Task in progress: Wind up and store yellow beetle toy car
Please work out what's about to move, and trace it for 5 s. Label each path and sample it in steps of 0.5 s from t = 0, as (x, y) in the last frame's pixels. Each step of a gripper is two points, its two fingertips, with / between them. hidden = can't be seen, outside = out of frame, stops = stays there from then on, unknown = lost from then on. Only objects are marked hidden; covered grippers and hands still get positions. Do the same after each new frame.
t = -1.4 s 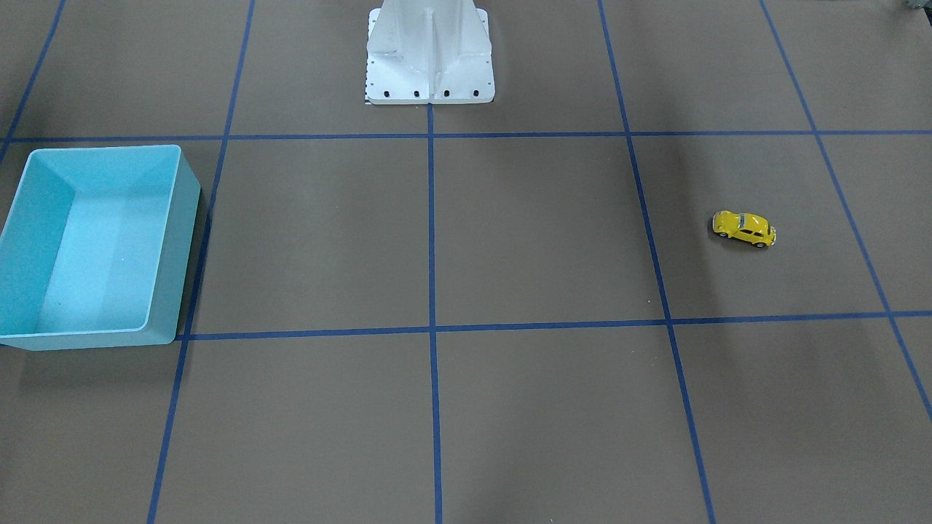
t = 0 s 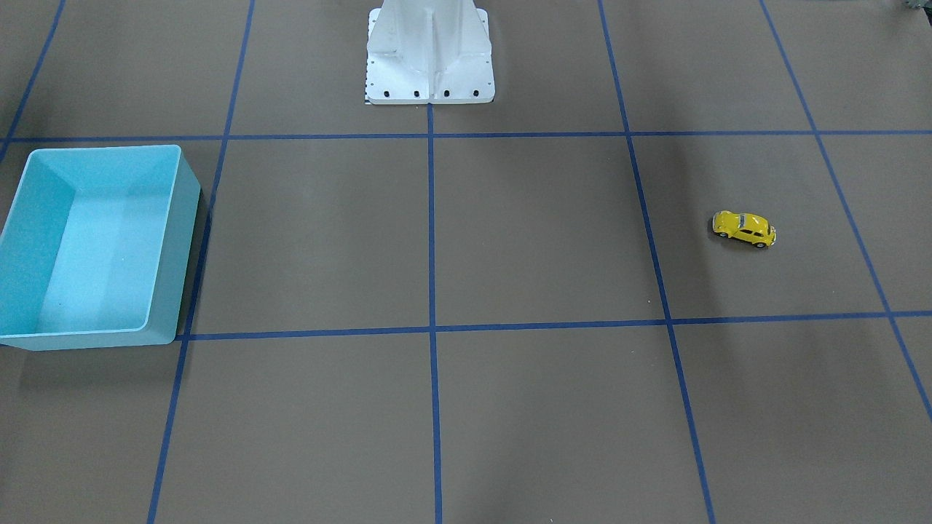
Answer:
robot's left gripper: outside outside outside (924, 222)/(864, 199) (810, 213)/(762, 178) (757, 214)/(731, 173) (746, 215)/(735, 174) (734, 213)/(728, 174) (725, 222)/(725, 183) (721, 230)/(723, 191) (723, 235)/(725, 197)

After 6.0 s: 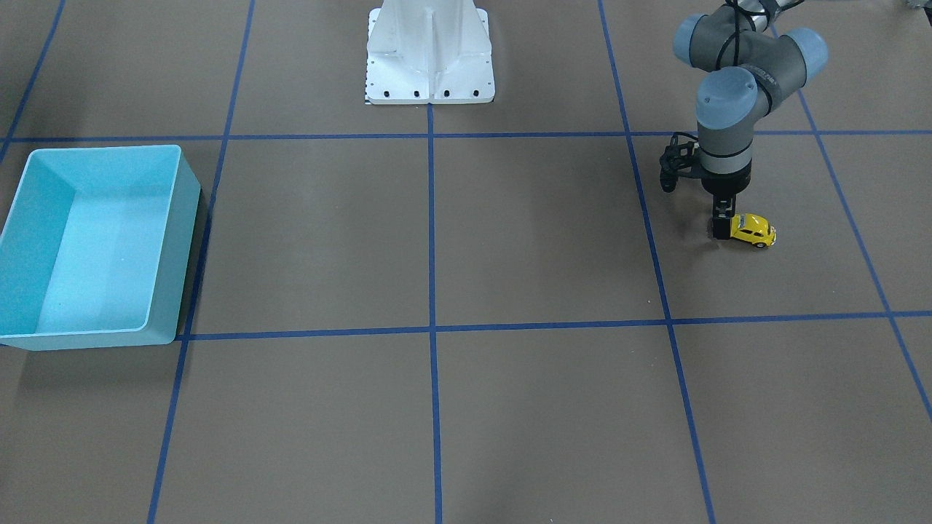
yellow beetle toy car: (744, 229) (745, 228) (747, 227) (732, 228) (715, 228) (685, 234) (651, 242) (643, 243) (642, 242) (651, 242) (660, 241)
robot's left gripper: (722, 239)/(727, 203) (721, 240)/(726, 207) (722, 236)/(724, 215) (743, 244)/(739, 223) (712, 246)/(704, 225) (660, 250)/(653, 227) (633, 256)/(628, 232) (620, 256)/(616, 232) (622, 255)/(619, 231) (628, 254)/(626, 230) (638, 251)/(636, 228)

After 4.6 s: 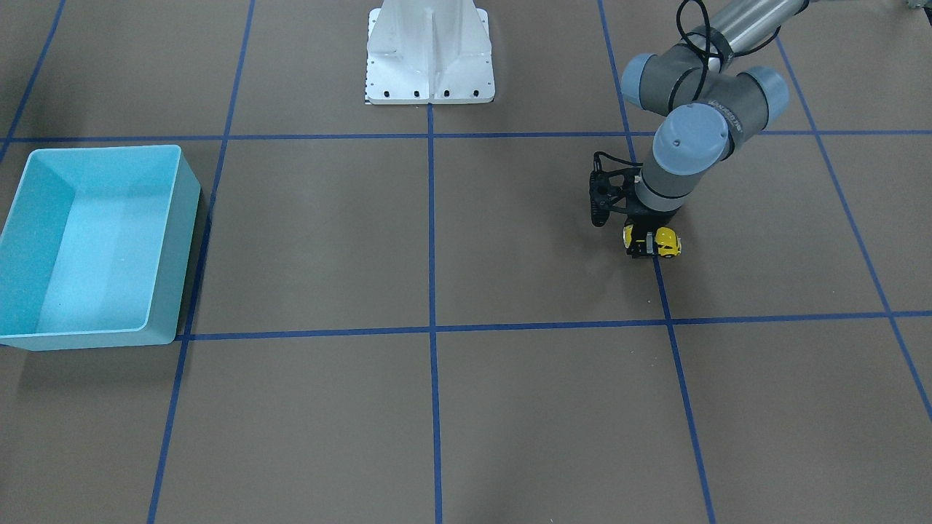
yellow beetle toy car: (652, 242) (662, 241) (672, 239) (682, 238) (692, 237) (701, 237) (709, 237) (716, 237) (713, 237) (700, 236) (602, 226)
robot's left gripper: (630, 253)/(628, 230) (640, 251)/(638, 228) (650, 251)/(648, 228) (660, 251)/(658, 227) (668, 250)/(666, 227) (676, 250)/(674, 227) (684, 250)/(682, 227) (692, 249)/(690, 226) (695, 249)/(693, 226) (696, 253)/(694, 226) (700, 259)/(696, 217)

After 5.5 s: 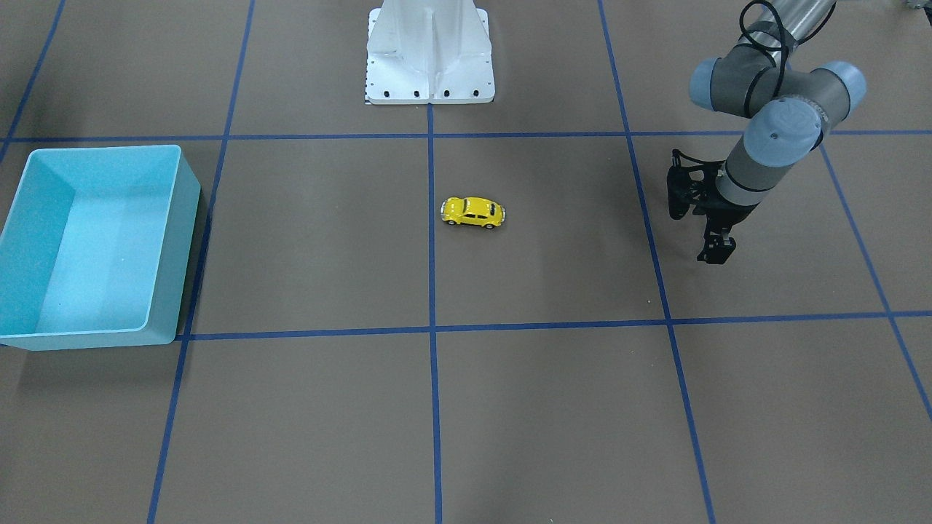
yellow beetle toy car: (473, 213) (444, 209) (414, 206) (393, 204) stops
robot's left gripper: (701, 260)/(697, 218) (701, 260)/(697, 218) (710, 263)/(704, 220) (816, 278)/(781, 236) outside/(895, 227) outside outside outside stops
robot's right gripper: outside outside outside outside (204, 158)/(145, 203) (324, 143)/(301, 189) (364, 128)/(353, 170) (366, 139)/(358, 180) (376, 168)/(368, 209) (386, 170)/(380, 211) (389, 174)/(383, 214)

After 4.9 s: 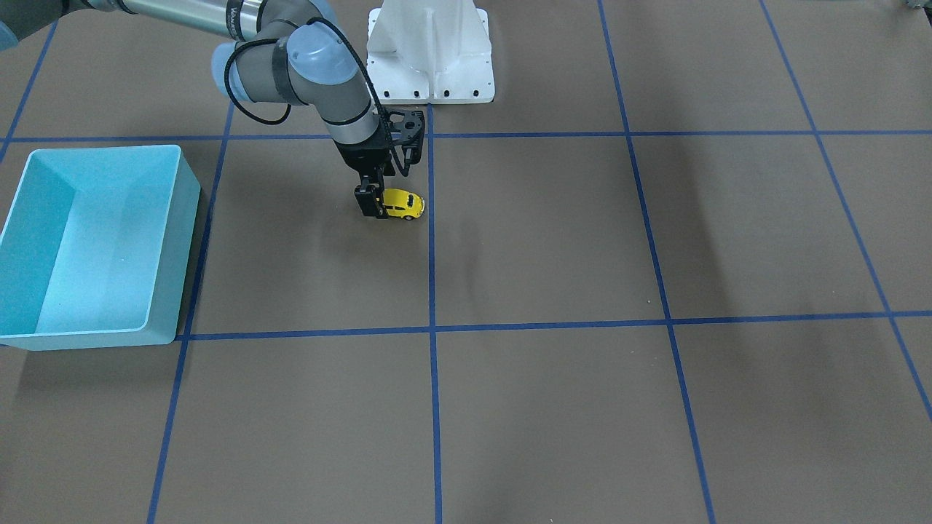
yellow beetle toy car: (393, 204) (393, 204) (397, 198) (403, 189) (409, 180) (273, 168) (129, 156) (94, 175) (89, 204) (84, 233) (94, 246)
robot's right gripper: (389, 174)/(383, 213) (389, 175)/(383, 215) (398, 181)/(390, 221) (403, 196)/(399, 217) (416, 171)/(410, 193) (345, 177)/(334, 205) (156, 152)/(140, 183) (61, 153)/(49, 183) (49, 197)/(40, 225) (90, 220)/(83, 247) (108, 235)/(103, 261)

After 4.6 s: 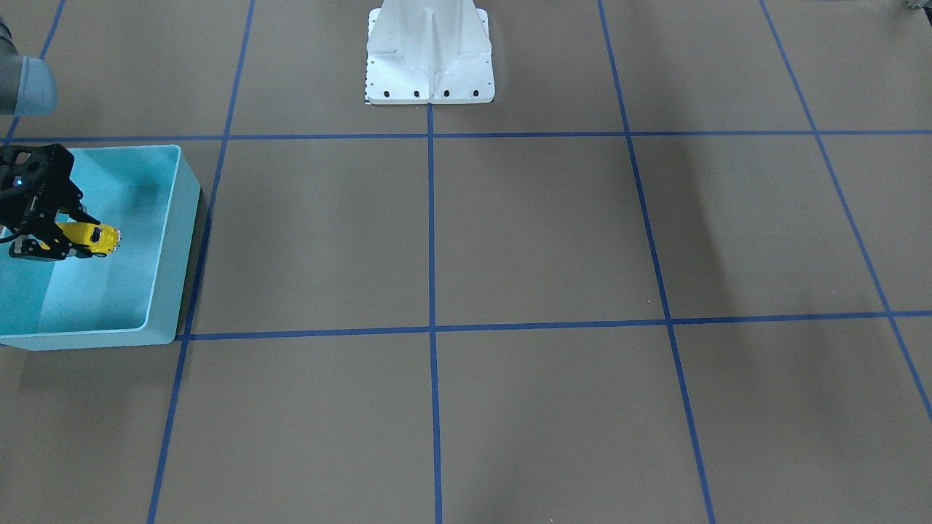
yellow beetle toy car: (83, 239) (96, 248) (109, 255) (119, 259) stops
robot's right gripper: (95, 224)/(89, 251) (111, 237)/(106, 263) (123, 239)/(118, 265) (127, 228)/(120, 268) (128, 200)/(117, 248) (96, 177)/(56, 227) (31, 204)/outside outside outside outside outside

